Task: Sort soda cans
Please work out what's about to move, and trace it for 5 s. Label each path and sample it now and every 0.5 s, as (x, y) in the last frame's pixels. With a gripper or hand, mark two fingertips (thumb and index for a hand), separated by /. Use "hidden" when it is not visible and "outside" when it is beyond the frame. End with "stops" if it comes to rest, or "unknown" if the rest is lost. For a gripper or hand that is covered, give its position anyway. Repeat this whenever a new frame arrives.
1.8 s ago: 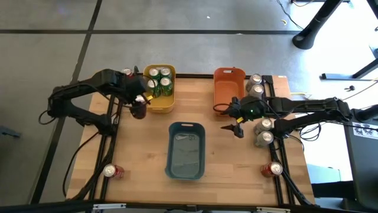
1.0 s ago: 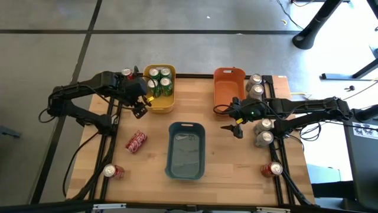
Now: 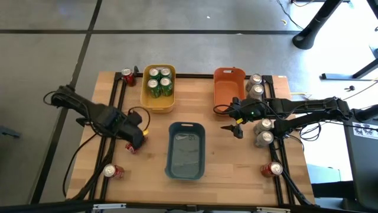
red soda can: (136, 143) (136, 143) (136, 143) (137, 142) (142, 143) (150, 142) (162, 138) (166, 133) stops
robot's left gripper: (131, 129)/(141, 139) (128, 137)/(138, 146) (129, 139)/(138, 148) (130, 142)/(137, 149) (135, 145)/(142, 154) (142, 144)/(147, 154) (158, 141)/(160, 151) (160, 137)/(162, 147) stops
robot's right gripper: (221, 127)/(221, 114) (220, 127)/(220, 114) (220, 127)/(220, 114) (219, 126)/(219, 113) (217, 125)/(218, 112) (204, 130)/(203, 116) (189, 141)/(186, 125) (180, 140)/(177, 124) (175, 136)/(173, 120) (174, 136)/(173, 117) (175, 139)/(172, 122)

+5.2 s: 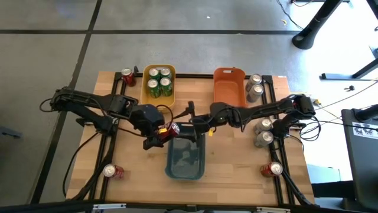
red soda can: (167, 133) (170, 133) (174, 135) (176, 133) (185, 127) (194, 122) (195, 114) (193, 107) (193, 105) (191, 104) (183, 104)
robot's left gripper: (162, 135)/(163, 145) (165, 134)/(165, 144) (169, 136)/(169, 145) (170, 134)/(170, 144) (169, 132)/(169, 144) (162, 121)/(164, 135) (164, 114)/(165, 129) (168, 111)/(170, 125) (171, 99)/(174, 115) (176, 95)/(177, 112) (176, 92)/(176, 110)
robot's right gripper: (175, 136)/(171, 119) (175, 140)/(170, 123) (178, 145)/(172, 130) (178, 144)/(173, 130) (180, 140)/(176, 127) (196, 128)/(194, 114) (201, 117)/(201, 105) (195, 112)/(196, 100) (199, 108)/(198, 96) (197, 110)/(194, 97) (187, 111)/(185, 99)

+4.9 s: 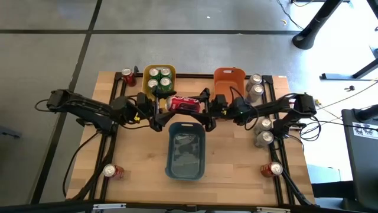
red soda can: (183, 105) (181, 104) (179, 105) (177, 107) (180, 116) (186, 129) (189, 131) (191, 133) (192, 134) stops
teal plastic bin: (185, 151) (185, 151) (185, 151) (185, 151) (185, 151) (186, 151) (186, 151) (187, 151) (183, 149) (178, 146) (178, 146)
robot's left gripper: (176, 93)/(176, 111) (176, 92)/(176, 110) (176, 94)/(176, 108) (169, 91)/(169, 106) (180, 108)/(182, 119) (189, 122)/(191, 132) (192, 125)/(195, 135) (195, 127)/(197, 138) (196, 127)/(199, 138) (195, 128)/(198, 140) (190, 124)/(192, 138)
robot's right gripper: (189, 110)/(187, 98) (187, 110)/(186, 97) (187, 110)/(185, 97) (198, 118)/(192, 101) (213, 139)/(207, 122) (209, 136)/(207, 119) (208, 137)/(207, 120) (207, 138)/(205, 122) stops

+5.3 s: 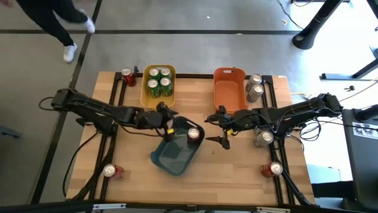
robot's left gripper: (179, 114)/(183, 127) (159, 84)/(169, 94) (135, 66)/(148, 71) (132, 65)/(145, 71) (128, 65)/(142, 70) (126, 66)/(140, 70) (126, 66)/(138, 73) (125, 66)/(133, 76) (125, 66)/(131, 76) stops

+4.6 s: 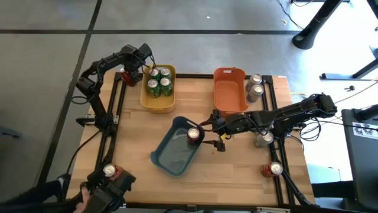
red soda can: (128, 77) (129, 78) (129, 78) (128, 80) (128, 83) (127, 84) (127, 85) (127, 86) (130, 85) (133, 83) (140, 87)
human hand: (93, 198)/(84, 187) (94, 198)/(85, 188) (96, 199)/(88, 188) (98, 201)/(90, 189) (98, 204)/(91, 192) (99, 205)/(91, 194) (99, 206)/(91, 196) (99, 208)/(91, 198) outside outside outside
robot's left gripper: (122, 65)/(129, 75) (123, 66)/(129, 76) (127, 67)/(133, 78) (129, 70)/(135, 81) (128, 75)/(133, 86) (126, 76)/(130, 87) (124, 78)/(125, 89) (124, 79)/(125, 89) (122, 80)/(124, 90) (121, 78)/(123, 89) (125, 77)/(128, 88)
robot's right gripper: (202, 142)/(200, 126) (201, 142)/(200, 126) (202, 142)/(200, 126) (202, 142)/(200, 126) (202, 142)/(200, 126) (202, 142)/(200, 126) (201, 142)/(200, 126) (202, 142)/(200, 126) (204, 141)/(202, 125) (209, 136)/(209, 119) (209, 130)/(211, 113)

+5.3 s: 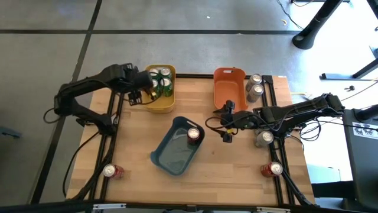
red soda can: (145, 90) (159, 107) (171, 124) (178, 135) (183, 142) (185, 146) (187, 146) (188, 147) (189, 149) (190, 151) (191, 152)
robot's left gripper: (133, 77)/(136, 89) (148, 96)/(151, 108) (159, 114)/(161, 127) (162, 124)/(165, 136) (171, 136)/(174, 147) (174, 139)/(176, 150) (177, 139)/(180, 151) (183, 138)/(185, 150) (187, 139)/(189, 151) (189, 139)/(190, 152) (190, 140)/(191, 154)
robot's right gripper: (211, 129)/(213, 113) (208, 132)/(210, 115) (198, 135)/(199, 119) (198, 136)/(199, 123) (205, 133)/(206, 127) stops

